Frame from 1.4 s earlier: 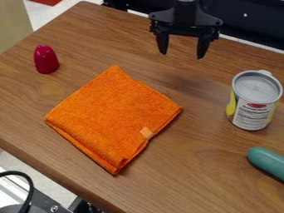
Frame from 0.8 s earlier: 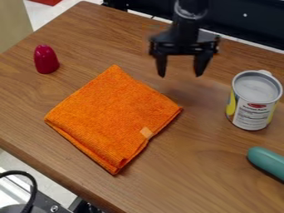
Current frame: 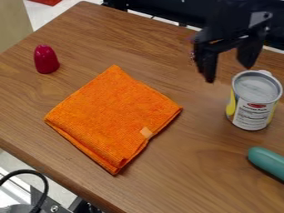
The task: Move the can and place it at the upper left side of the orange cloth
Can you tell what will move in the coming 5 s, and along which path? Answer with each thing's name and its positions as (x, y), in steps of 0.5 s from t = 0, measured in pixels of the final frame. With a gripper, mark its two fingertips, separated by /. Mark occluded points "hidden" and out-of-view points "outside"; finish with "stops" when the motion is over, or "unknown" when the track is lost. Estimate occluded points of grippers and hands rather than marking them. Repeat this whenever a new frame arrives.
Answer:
white and yellow can: (253, 100) (253, 100) (248, 97) (244, 95) (230, 86) (204, 73) (174, 60) (150, 50) (133, 44) (123, 43) (123, 43)
black robot gripper: (210, 83)/(248, 69) (252, 101)/(282, 79) (253, 105)/(282, 85) (255, 110)/(282, 91) (241, 104)/(269, 88) (212, 90)/(240, 75) (181, 74)/(206, 59) (154, 63)/(178, 49) (136, 58)/(160, 46) (132, 59)/(157, 48) (160, 63)/(189, 54)

